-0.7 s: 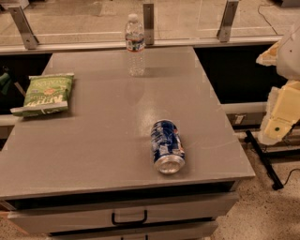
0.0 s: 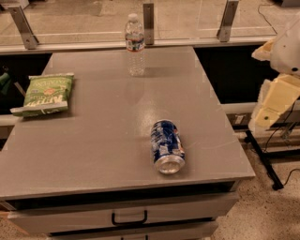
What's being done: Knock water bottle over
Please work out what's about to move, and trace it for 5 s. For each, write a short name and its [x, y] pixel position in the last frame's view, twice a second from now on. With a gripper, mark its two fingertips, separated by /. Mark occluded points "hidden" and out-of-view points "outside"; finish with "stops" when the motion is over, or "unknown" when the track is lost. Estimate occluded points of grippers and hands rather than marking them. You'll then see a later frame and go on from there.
clear plastic water bottle: [135, 46] [135, 46] [135, 46] [135, 46] [135, 46] [135, 46] [135, 46] [119, 60] [103, 75] [108, 79] [108, 80]
robot gripper: [254, 129]/[253, 56] [222, 103]/[226, 43] [190, 77]/[200, 30] [167, 67]/[182, 29] [152, 63]/[168, 32] [140, 61]/[155, 35] [131, 62]/[139, 36] [131, 67]/[135, 38] [131, 72]/[131, 39] [142, 67]/[144, 33] [169, 48]/[179, 13]

